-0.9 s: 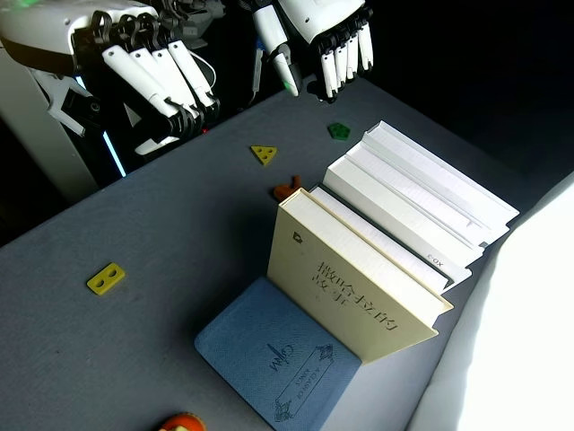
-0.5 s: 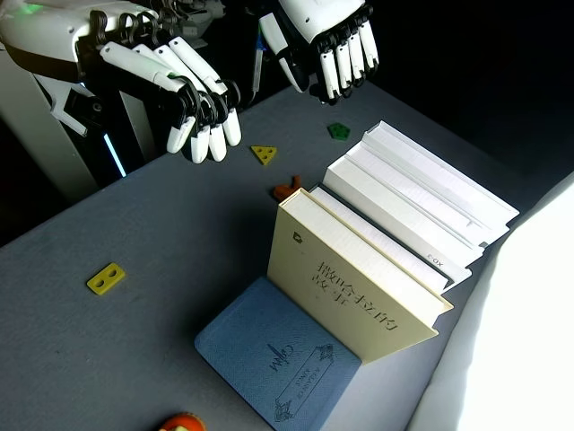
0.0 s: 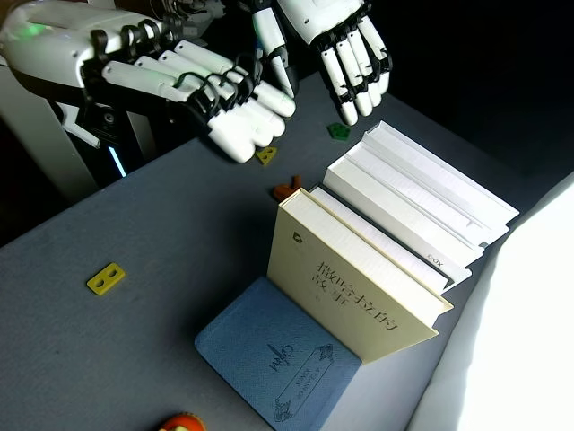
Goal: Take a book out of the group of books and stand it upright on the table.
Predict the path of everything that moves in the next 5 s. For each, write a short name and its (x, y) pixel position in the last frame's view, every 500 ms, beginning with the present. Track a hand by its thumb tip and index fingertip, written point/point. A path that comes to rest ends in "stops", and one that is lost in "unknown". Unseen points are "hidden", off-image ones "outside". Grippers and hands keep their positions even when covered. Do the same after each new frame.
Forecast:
black hardcover book: (361, 274) (361, 274) (361, 274) (361, 274) (361, 274) (359, 271) (356, 268) (337, 249) (321, 234) (306, 222) (298, 217)
left white robot hand: (208, 101)/(291, 110) (241, 111)/(327, 123) (274, 121)/(363, 135) (282, 135)/(367, 159) (291, 149)/(371, 183) (293, 149)/(366, 189) (291, 141)/(355, 185) (263, 122)/(324, 167) (234, 114)/(292, 162) (211, 105)/(267, 152) (199, 103)/(253, 148)
right white robot hand: (291, 98)/(352, 123) (289, 98)/(358, 120) stops

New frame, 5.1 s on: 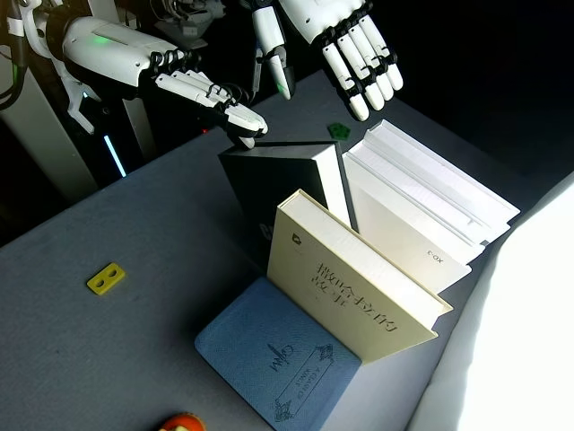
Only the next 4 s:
black hardcover book: (297, 216) (291, 215) (286, 217) (282, 219) (281, 225) (279, 232) stops
left white robot hand: (197, 103)/(251, 147) (192, 105)/(243, 146) (191, 124)/(242, 161) (190, 143)/(241, 175) (188, 151)/(233, 182) (186, 152)/(220, 190) (168, 136)/(198, 177) (157, 101)/(198, 144) (157, 108)/(206, 150)
right white robot hand: (288, 99)/(362, 119) (288, 99)/(362, 119) (288, 99)/(362, 119) (288, 99)/(362, 119) (288, 99)/(362, 119) (288, 99)/(359, 121) (287, 99)/(358, 121) (287, 99)/(349, 120) (290, 99)/(321, 114)

